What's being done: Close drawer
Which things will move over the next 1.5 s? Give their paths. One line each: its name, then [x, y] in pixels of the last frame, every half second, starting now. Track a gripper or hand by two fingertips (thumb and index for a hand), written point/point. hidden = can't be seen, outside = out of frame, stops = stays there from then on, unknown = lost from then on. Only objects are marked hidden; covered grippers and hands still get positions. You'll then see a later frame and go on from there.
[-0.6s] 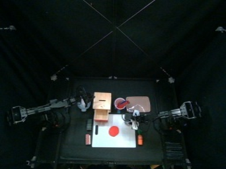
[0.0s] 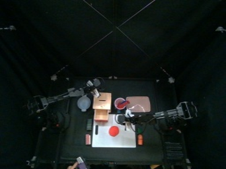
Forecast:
human hand: [75, 168]/[78, 162] [77, 167]/[82, 160] stops
robot's left gripper: [101, 86]/[104, 90] [105, 87]/[106, 89] [106, 90]/[107, 92] [107, 90]/[107, 92]
robot's right gripper: [120, 125]/[120, 119] [108, 129]/[108, 128] [99, 129]/[99, 128] [99, 119]/[100, 118]

